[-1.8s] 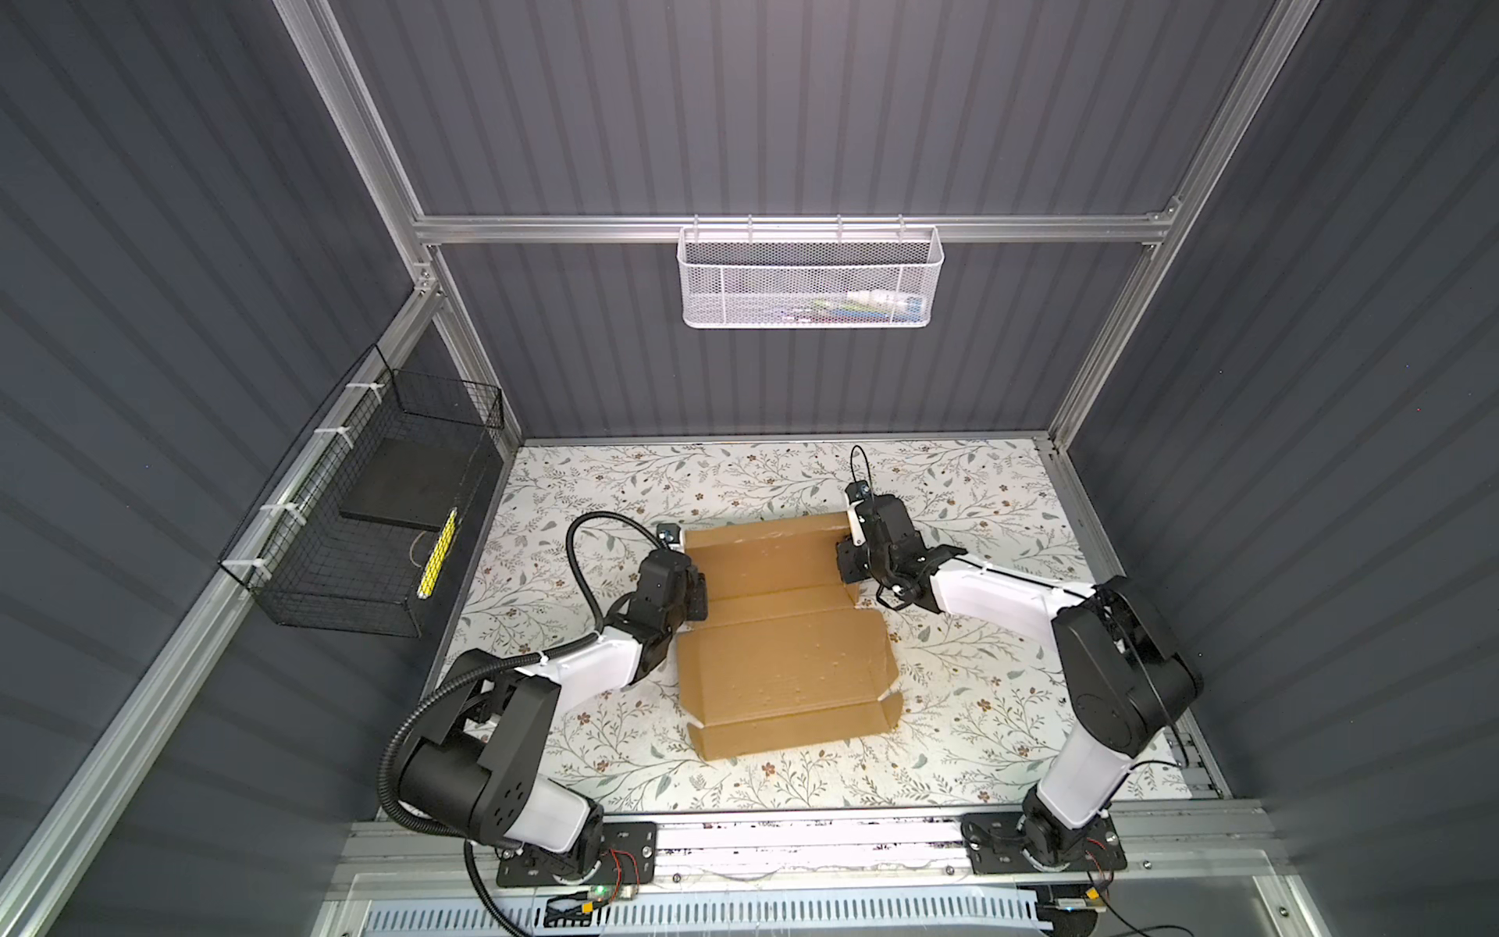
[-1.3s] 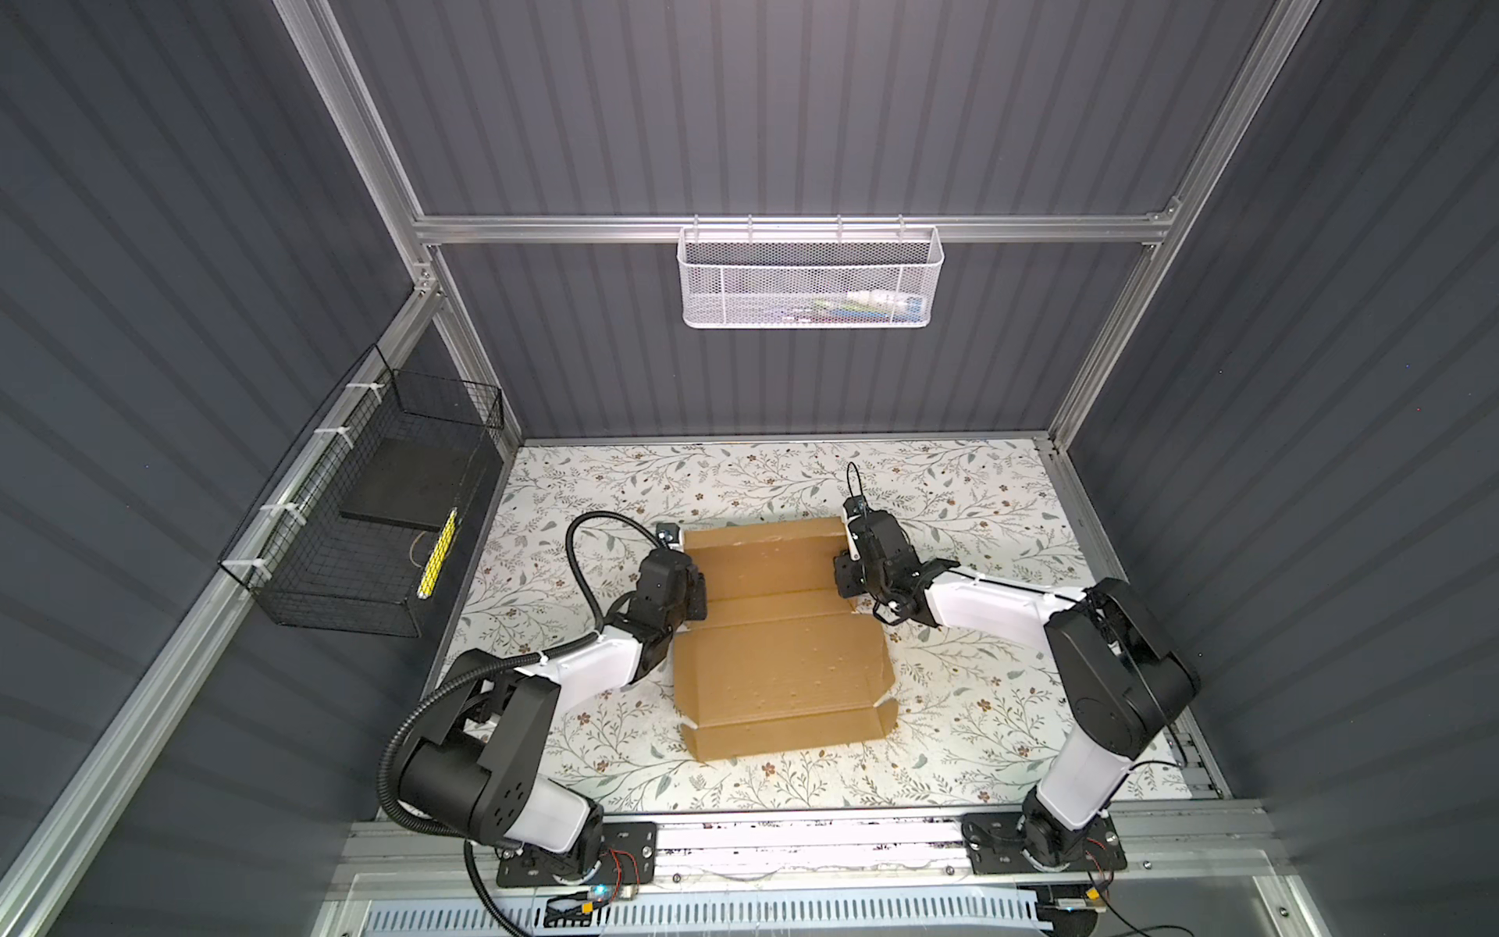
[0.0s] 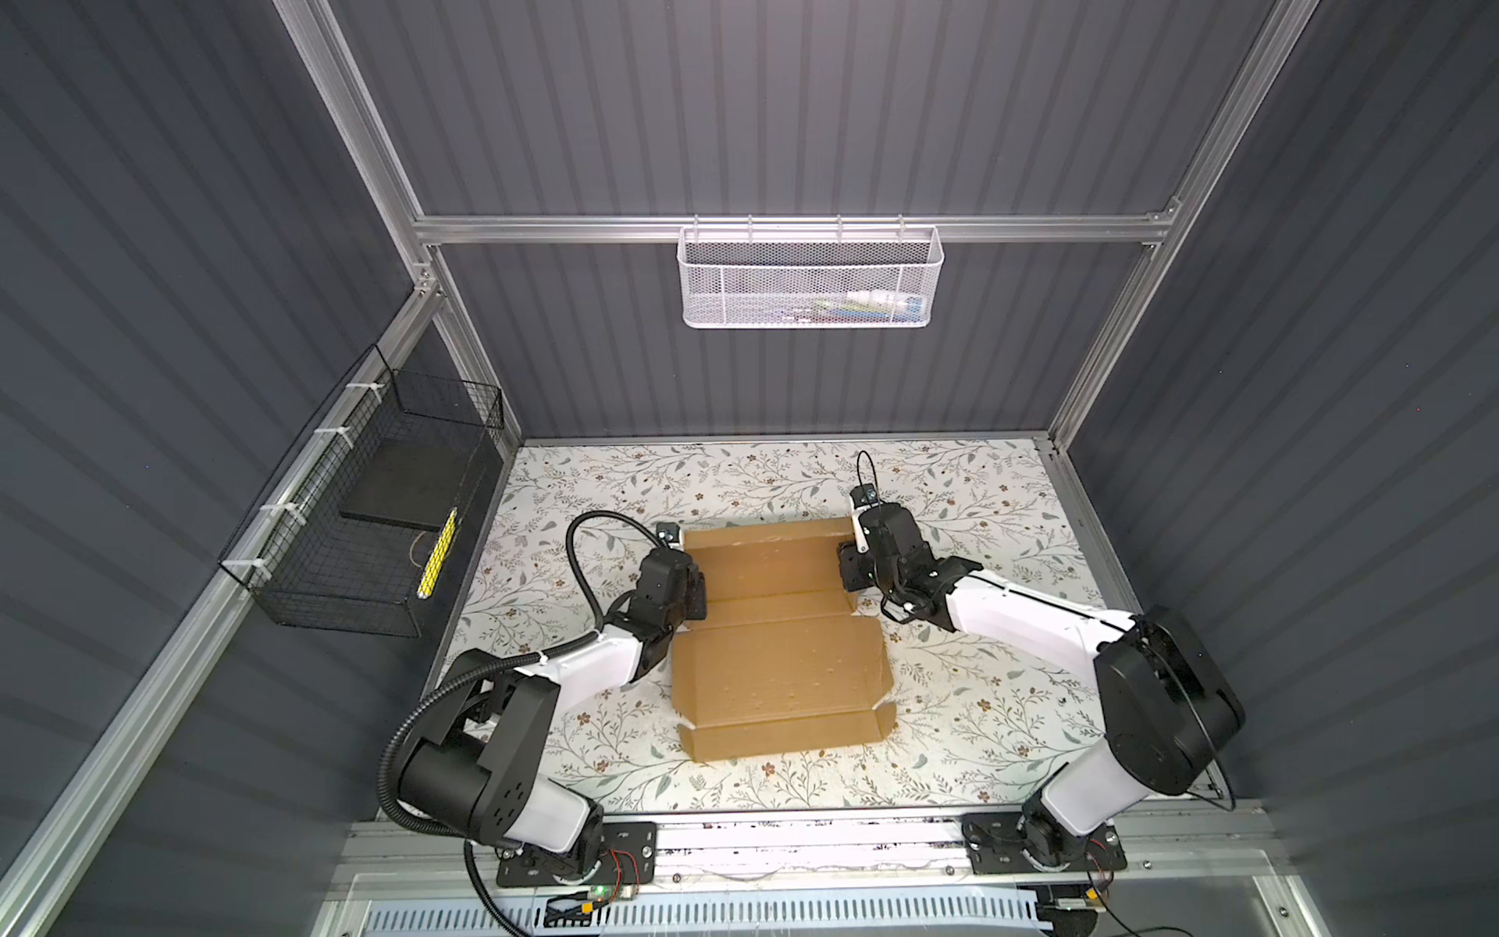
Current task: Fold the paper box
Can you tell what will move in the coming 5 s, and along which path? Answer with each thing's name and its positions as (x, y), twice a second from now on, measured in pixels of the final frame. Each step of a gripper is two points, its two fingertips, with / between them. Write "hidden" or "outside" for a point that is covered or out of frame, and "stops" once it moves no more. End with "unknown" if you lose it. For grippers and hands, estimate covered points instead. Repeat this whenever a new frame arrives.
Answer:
robot's right gripper: (839, 548)/(860, 543) (850, 551)/(870, 548) (843, 551)/(856, 550) (845, 543)/(854, 542) (850, 547)/(856, 546) (853, 546)/(859, 545) (849, 541)/(865, 539) (860, 531)/(881, 530) (844, 538)/(864, 535) (807, 545)/(824, 541) (796, 544)/(811, 540)

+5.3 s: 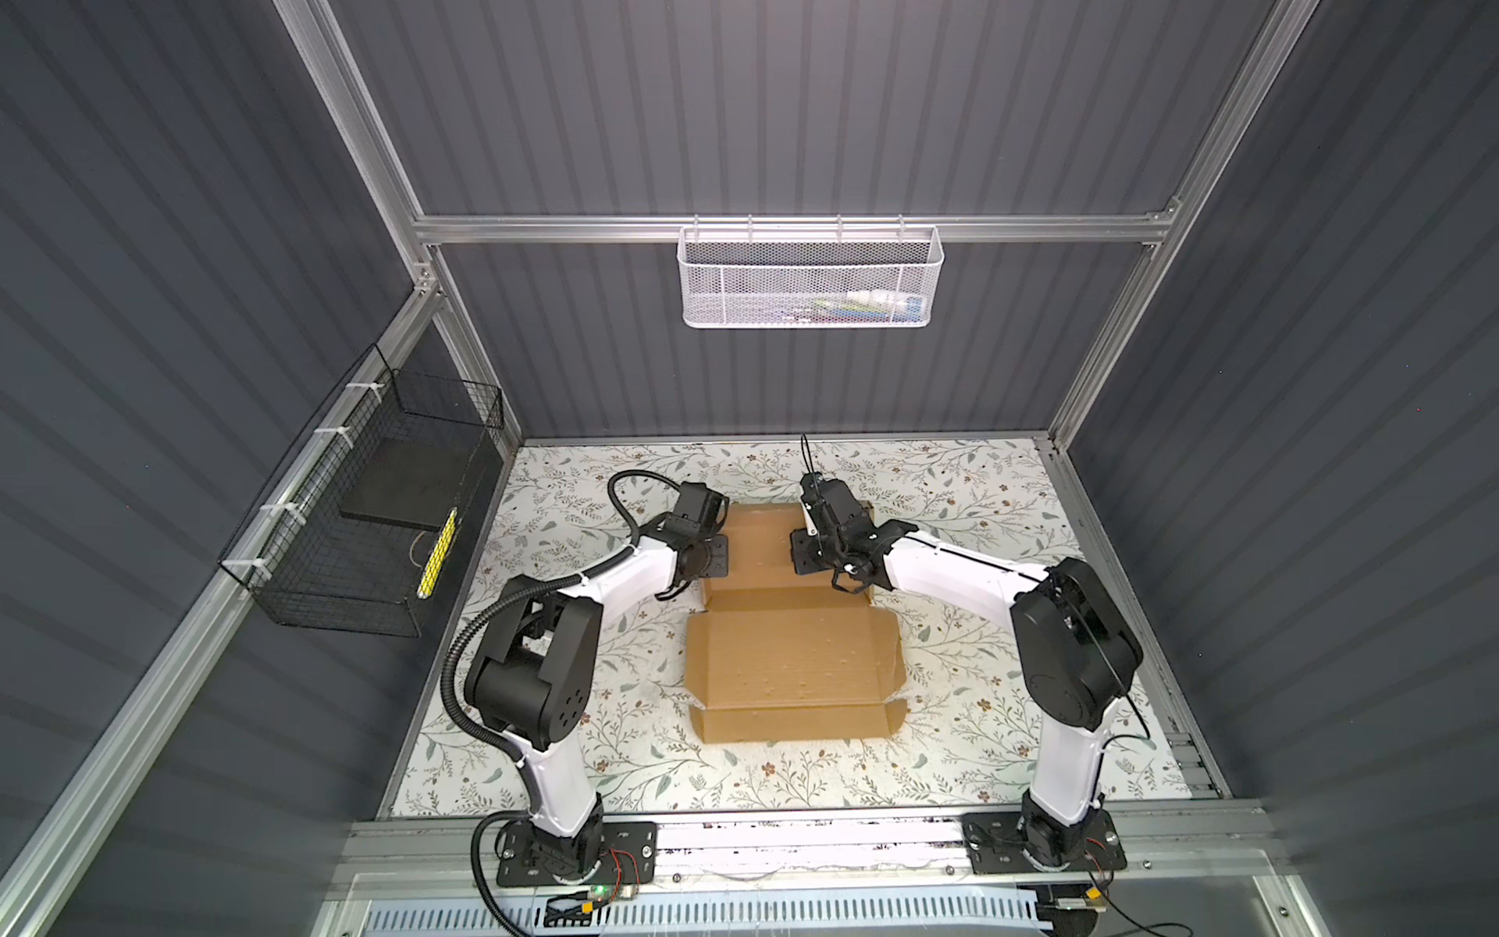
brown cardboard box: (794, 628) (801, 625) (809, 620) (814, 618) (816, 618) (817, 618) (817, 613) (817, 607) (814, 605) (794, 565) (788, 555)
robot's right gripper: (794, 543)/(809, 540) (796, 542)/(811, 540) (796, 542)/(811, 540) (796, 548)/(811, 546) (795, 549)/(810, 547) (792, 549)/(807, 547) (790, 550)/(805, 548) (793, 552)/(808, 550) (790, 543)/(806, 541) (792, 541)/(809, 539) (810, 491)/(833, 488)

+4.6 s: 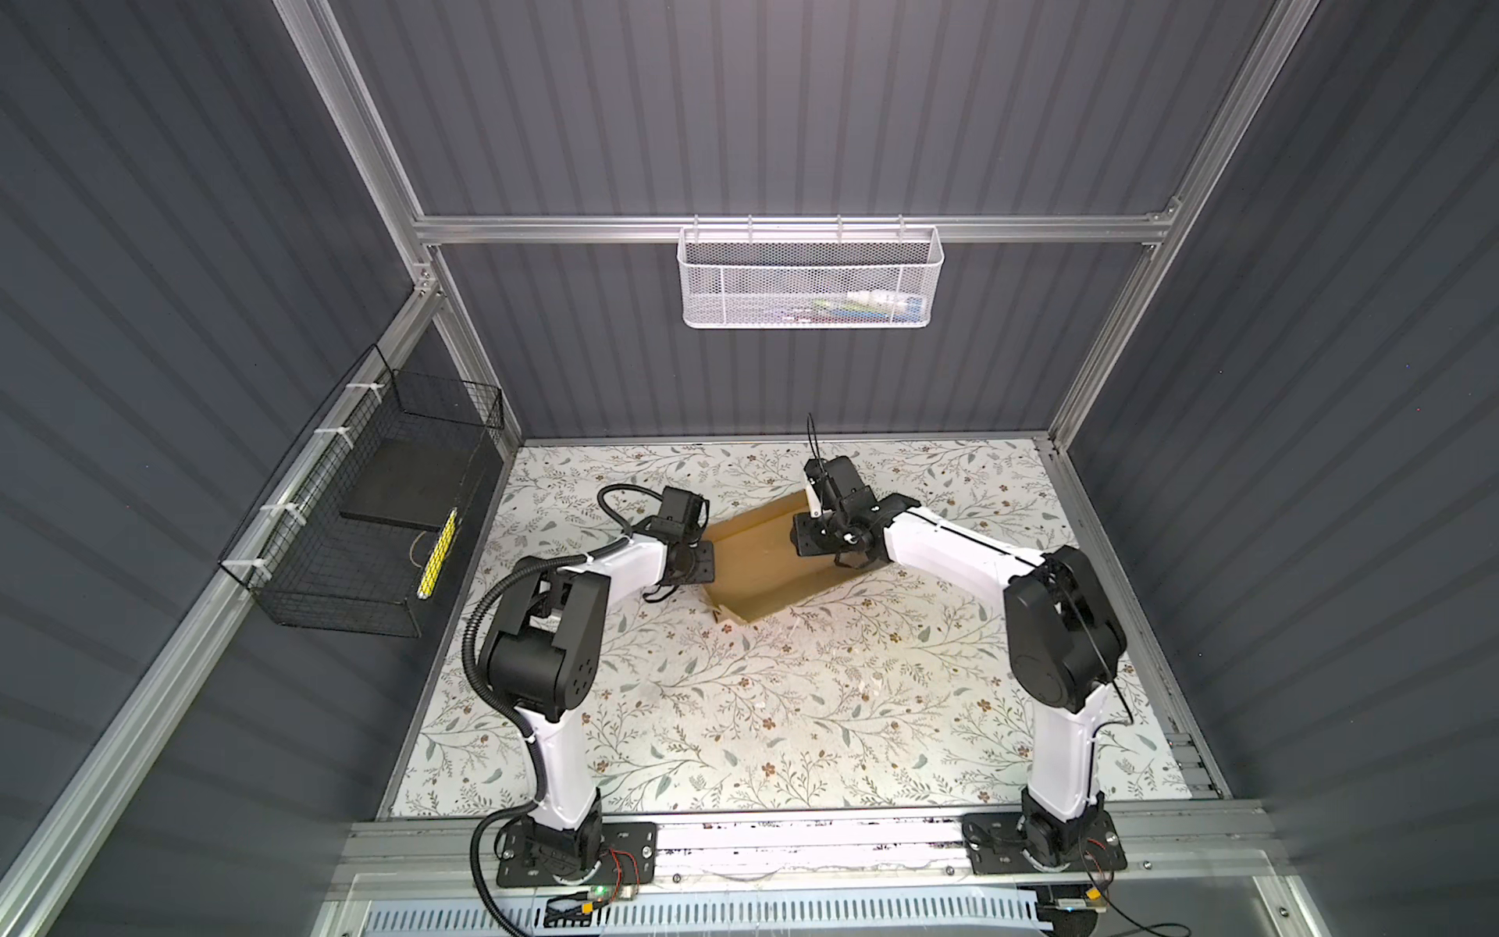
robot's left gripper: (682, 568)/(707, 566) (682, 561)/(707, 559) (672, 516)/(699, 512) (642, 579)/(670, 570) (646, 665)/(673, 651) (706, 673)/(732, 660) (733, 656)/(763, 644) (708, 642)/(739, 626) (681, 620)/(711, 601) (676, 592)/(706, 573) (674, 563)/(703, 544)
robot's right gripper: (793, 534)/(811, 532) (820, 492)/(845, 489) (909, 506)/(939, 505) (957, 549)/(987, 554) (962, 521)/(989, 529) (924, 492)/(946, 497) (893, 501)/(912, 502) (866, 521)/(884, 520) (850, 547)/(868, 543) (854, 559)/(872, 554) (844, 567)/(861, 562)

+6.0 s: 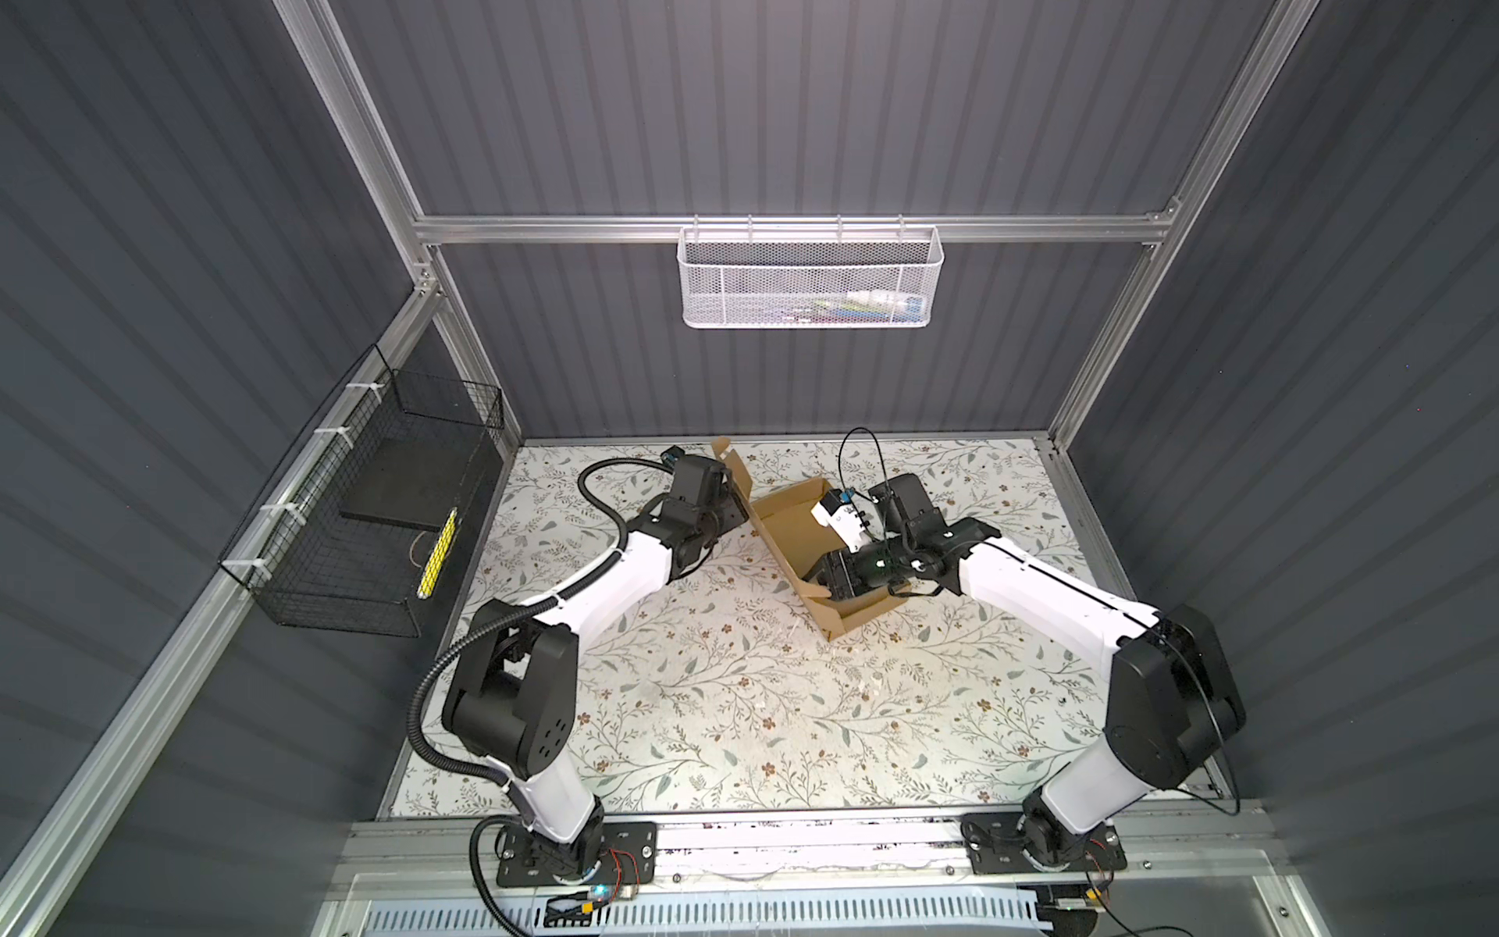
robot's left gripper: (709, 513)/(736, 498) (721, 493)/(748, 478) (743, 480)/(768, 468) (759, 464)/(784, 455) (754, 477)/(780, 471) (755, 476)/(778, 472) (764, 487)/(786, 482) (780, 484)/(801, 479) (803, 479)/(823, 475) (815, 479)/(835, 476) (785, 473)/(809, 471)
robot's right gripper: (802, 584)/(818, 578) (782, 582)/(796, 577) (757, 588)/(771, 583) (751, 572)/(766, 569) (793, 567)/(810, 563) (814, 580)/(831, 576) (796, 581)/(813, 577) (766, 577)/(783, 573) (745, 567)/(762, 562) (736, 557)/(752, 552) (766, 568)/(783, 563)

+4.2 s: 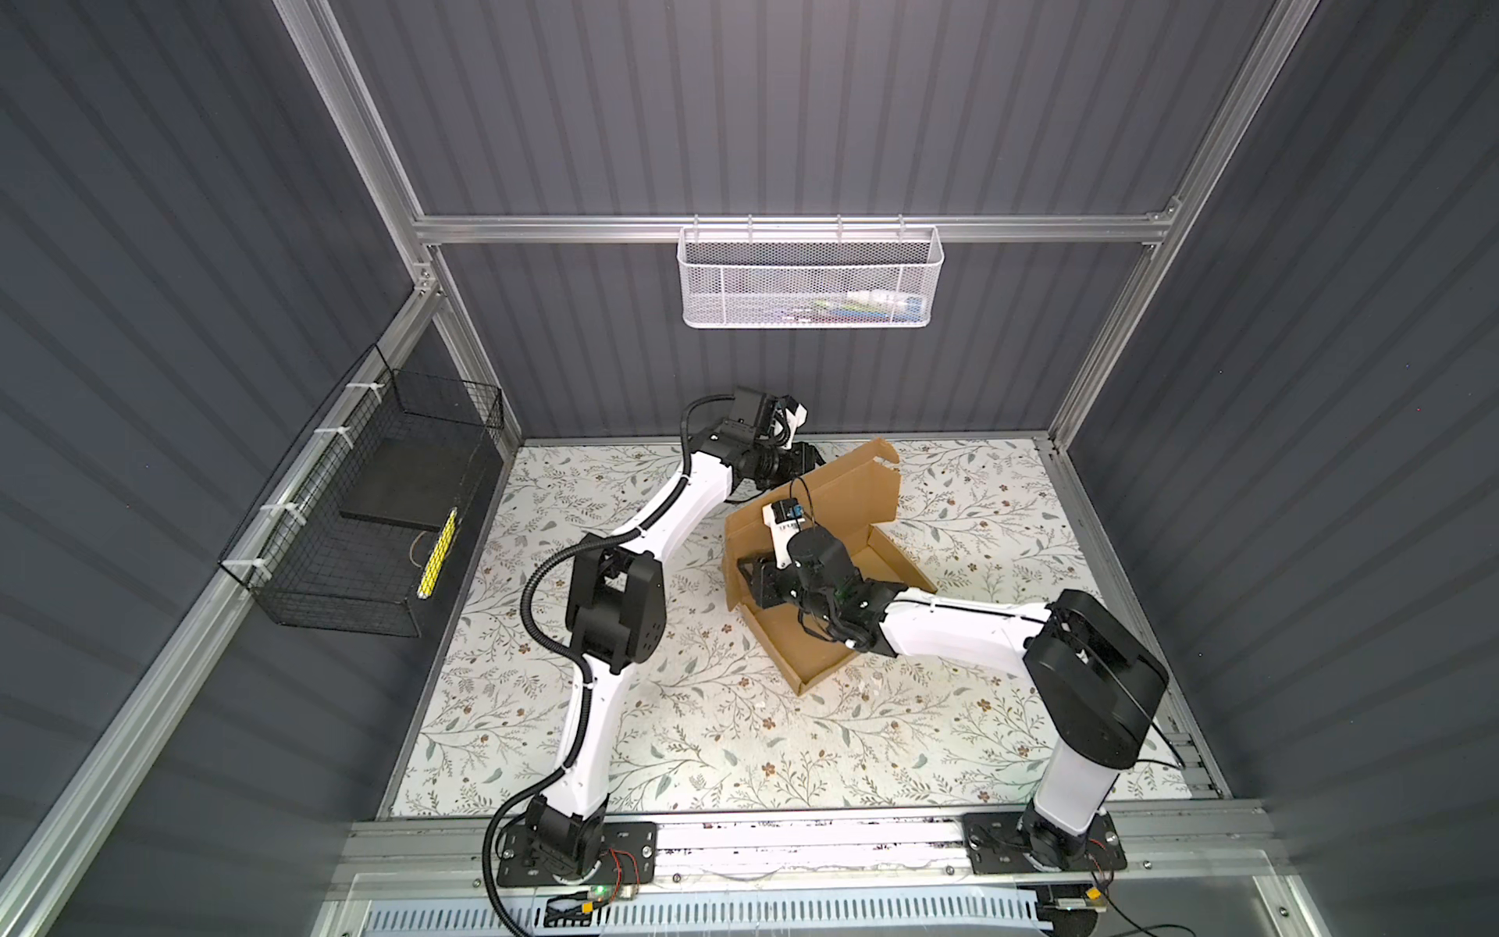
robot's left gripper: (812, 477)/(832, 473) (805, 486)/(828, 484) (776, 464)/(800, 461) (756, 463)/(781, 459) (730, 433)/(756, 428) (705, 430)/(732, 425) (669, 472)/(700, 468) (665, 552)/(694, 548) (682, 546)/(708, 544) (701, 540)/(720, 540) (712, 532)/(719, 532)
robot's right gripper: (739, 561)/(755, 556) (742, 557)/(759, 551) (778, 580)/(796, 575) (790, 591)/(808, 587) (793, 592)/(811, 588) (794, 592)/(812, 588) (799, 592)/(818, 588) (820, 568)/(840, 565) (830, 561)/(851, 558) stops

